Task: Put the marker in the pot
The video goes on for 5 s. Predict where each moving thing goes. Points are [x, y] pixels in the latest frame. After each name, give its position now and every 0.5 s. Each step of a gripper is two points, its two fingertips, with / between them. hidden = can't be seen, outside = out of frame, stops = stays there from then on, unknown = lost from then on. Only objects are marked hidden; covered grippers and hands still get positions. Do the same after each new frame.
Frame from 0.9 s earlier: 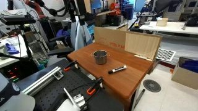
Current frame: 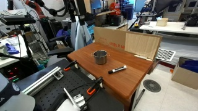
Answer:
black and white marker: [118, 70] [118, 70] [118, 70] [118, 70] [118, 70] [118, 70] [120, 71] [124, 73] [122, 72] [121, 70] [120, 67]
black two-finger gripper: [73, 22]/[82, 25] [75, 28]/[84, 32] [85, 38]/[93, 45] [96, 47]/[105, 57] [107, 59]/[116, 70] [117, 66]/[124, 77] [123, 70]/[129, 79] [125, 70]/[129, 77] [125, 69]/[127, 74] [124, 68]/[126, 71] [122, 65]/[124, 67]

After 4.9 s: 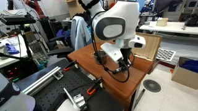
black and white marker: [120, 69] [119, 62] [118, 54] [115, 48] [107, 42] [100, 43] [99, 48] [100, 53] [101, 57] stops
black two-finger gripper: [123, 67]/[125, 69] [120, 58]/[122, 60] [117, 50]/[119, 51] [114, 43]/[116, 45] [106, 38]/[108, 39] [99, 39]/[101, 41] [98, 44]/[100, 45] [99, 50]/[101, 51] [100, 54]/[102, 55] [99, 49]/[104, 51] [97, 44]/[106, 48]

